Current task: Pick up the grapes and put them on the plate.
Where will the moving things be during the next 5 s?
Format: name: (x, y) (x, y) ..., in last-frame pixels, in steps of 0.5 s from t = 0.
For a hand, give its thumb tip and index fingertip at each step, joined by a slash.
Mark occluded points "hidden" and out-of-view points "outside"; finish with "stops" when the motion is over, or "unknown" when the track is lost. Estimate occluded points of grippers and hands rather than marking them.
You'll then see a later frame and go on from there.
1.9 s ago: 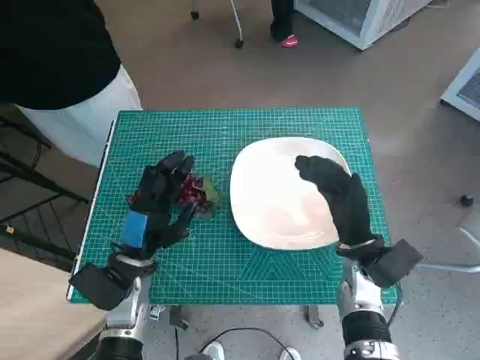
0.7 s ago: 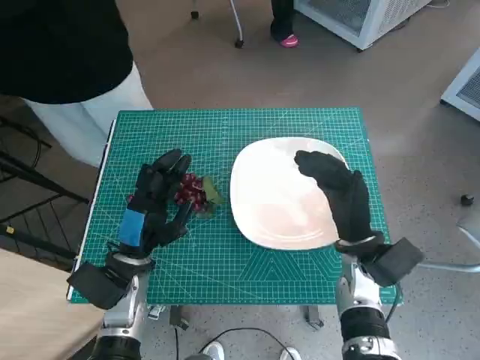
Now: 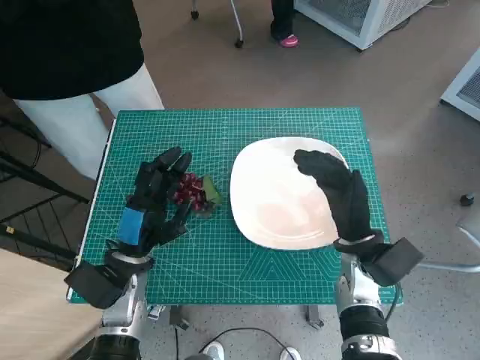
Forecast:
left black-gloved robot hand: (188, 201)/(188, 154) (185, 200)/(185, 151) (175, 203)/(162, 138) (169, 211)/(162, 140) (173, 215)/(174, 146) (180, 212)/(183, 148) (184, 207)/(187, 148) (188, 202)/(191, 149) (191, 198)/(194, 151) (192, 197)/(196, 152) (192, 195)/(196, 155)
person's bare hand: outside outside outside outside outside outside outside (124, 44)/(138, 55) (118, 37)/(126, 48) (119, 41)/(125, 57) (120, 42)/(125, 58)

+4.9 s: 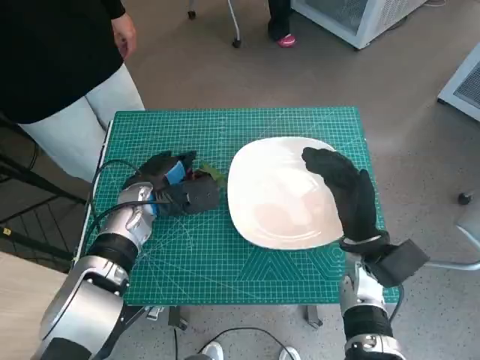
bunch of red grapes: (183, 184) (182, 182) (181, 181) (181, 180) (181, 180) (180, 179) (180, 175) (179, 169) (178, 167) (199, 164) (242, 162)
left black-gloved robot hand: (192, 196)/(196, 153) (193, 191)/(199, 162) (193, 190)/(197, 161) (193, 188)/(195, 160) (192, 188)/(195, 159) (192, 187)/(194, 158) (192, 184)/(194, 153) (193, 181)/(197, 142) (193, 181)/(197, 139) (213, 177)/(218, 136) (255, 173)/(260, 133)
right black-gloved robot hand: (364, 170)/(305, 151) (365, 170)/(305, 151) (364, 171)/(305, 151) (364, 171)/(305, 151) (364, 173)/(305, 152) (365, 174)/(306, 153) (365, 175)/(306, 154) (365, 174)/(305, 154) (366, 173)/(307, 152) (375, 173)/(312, 150) (390, 179)/(325, 152)

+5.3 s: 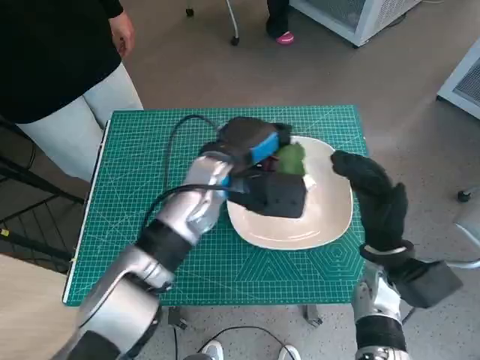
bunch of red grapes: (271, 162) (293, 168) (293, 171) (292, 173) (290, 189) stops
left black-gloved robot hand: (283, 173)/(289, 133) (308, 178)/(315, 142) (309, 180)/(315, 145) (307, 181)/(312, 148) (310, 187)/(316, 151) (304, 180)/(315, 138) (275, 160)/(287, 110) (209, 154)/(216, 98) (178, 175)/(186, 120) (176, 187)/(184, 131) (178, 192)/(184, 134)
right black-gloved robot hand: (401, 184)/(334, 155) (413, 187)/(345, 155) (414, 187)/(347, 154) (412, 187)/(345, 155) (408, 187)/(342, 156) (405, 186)/(339, 155) (402, 182)/(336, 151) (400, 178)/(333, 148) (395, 174)/(329, 145) stops
person's bare hand: (118, 43)/(123, 58) (120, 42)/(125, 58) (121, 42)/(127, 58) (124, 41)/(130, 57) (123, 41)/(129, 57) (122, 42)/(128, 58) (119, 43)/(125, 58) (124, 40)/(130, 56) (120, 34)/(112, 55) outside outside

